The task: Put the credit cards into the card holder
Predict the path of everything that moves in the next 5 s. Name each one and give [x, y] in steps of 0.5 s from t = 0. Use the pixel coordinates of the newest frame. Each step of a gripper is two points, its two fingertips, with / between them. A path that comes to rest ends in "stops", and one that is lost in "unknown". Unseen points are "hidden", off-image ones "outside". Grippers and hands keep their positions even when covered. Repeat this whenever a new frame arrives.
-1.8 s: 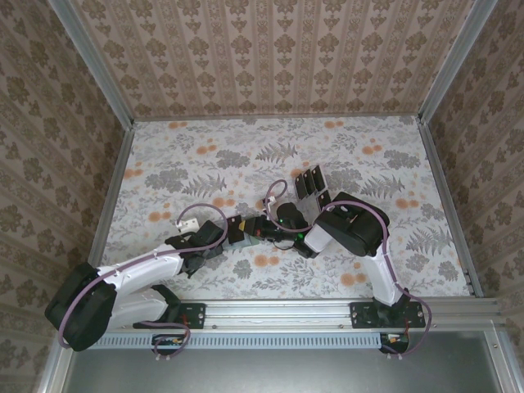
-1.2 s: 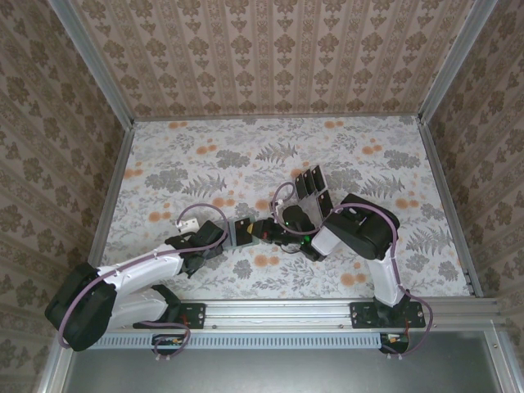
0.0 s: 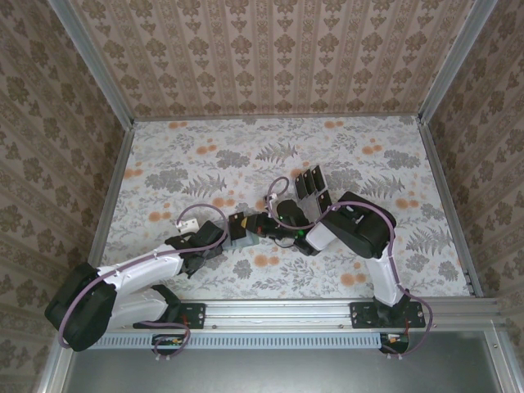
robot's left gripper: [183, 251]/[210, 242] [183, 251]/[210, 242] [183, 251]/[210, 242] [183, 251]/[210, 242] [182, 251]/[209, 242] [182, 251]/[209, 242] [182, 251]/[209, 242] [182, 251]/[209, 242] [182, 251]/[209, 242] [176, 245]/[203, 233] [174, 248]/[201, 236]
robot's right gripper: [242, 223]/[243, 224] [241, 227]/[241, 227] [241, 229]/[241, 229] [243, 230]/[243, 230] [241, 230]/[241, 230] [242, 231]/[243, 231] [241, 231]/[242, 231] [238, 230]/[238, 231] [232, 228]/[238, 232] [244, 231]/[252, 233] [235, 222]/[242, 223]

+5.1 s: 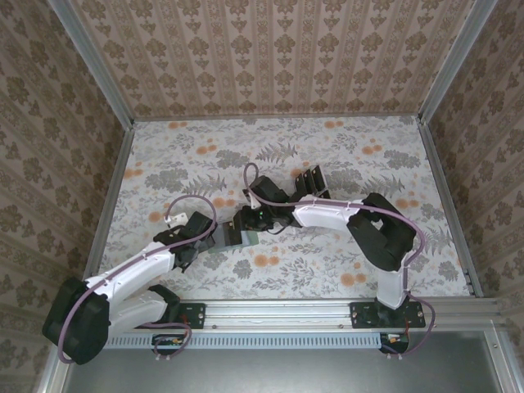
black credit card: [232, 233] [232, 233] [226, 234] [221, 236] [225, 236] [232, 235] [232, 235] [232, 235] [232, 235] [230, 235] [228, 236]
green card holder: [232, 234] [232, 234] [232, 234] [233, 235] [236, 236] [243, 235] [243, 235] [243, 235] [243, 235] [241, 235] [238, 235]
robot's left gripper: [174, 248]/[201, 236] [175, 251]/[202, 240] [177, 253]/[204, 241] [177, 253]/[203, 242] [177, 253]/[204, 242] [179, 244]/[206, 234] [187, 235]/[215, 227] [199, 230]/[227, 224] [204, 230]/[232, 224] [214, 226]/[240, 220] [207, 228]/[234, 222]
robot's right gripper: [235, 226]/[242, 226] [236, 231]/[242, 231] [233, 232]/[237, 233] [222, 235]/[229, 235] [231, 236]/[241, 236] [241, 227]/[251, 227] [259, 225]/[271, 223] [271, 228]/[284, 226] [273, 226]/[285, 225] [275, 229]/[275, 229] [274, 230]/[274, 230]

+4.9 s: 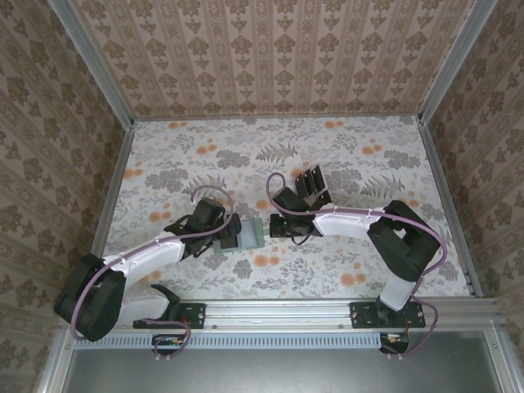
robot's left gripper: [207, 228]/[234, 222] [210, 231]/[236, 225] [217, 221]/[243, 215] [243, 216]/[267, 213] [245, 223]/[269, 217] [236, 204]/[260, 196] [210, 208]/[235, 198] [202, 237]/[228, 228] [209, 245]/[235, 237] stops
robot's right gripper: [274, 229]/[274, 229] [271, 231]/[272, 231] [268, 233]/[269, 233] [267, 230]/[275, 231] [280, 223]/[289, 225] [265, 229]/[271, 229] [248, 232]/[249, 232] [251, 238]/[251, 238] [250, 237]/[250, 237] [249, 238]/[250, 238] [250, 225]/[259, 226]

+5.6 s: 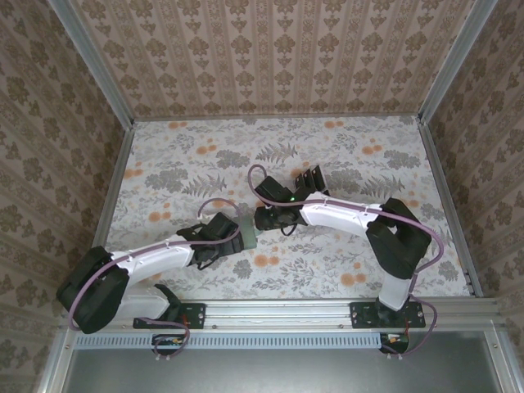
robot's right gripper: [261, 222]/[270, 220] [263, 224]/[268, 223] [264, 224]/[266, 224] [263, 226]/[264, 226] [254, 225]/[254, 225] [248, 226]/[248, 226] [243, 228]/[243, 228] stops

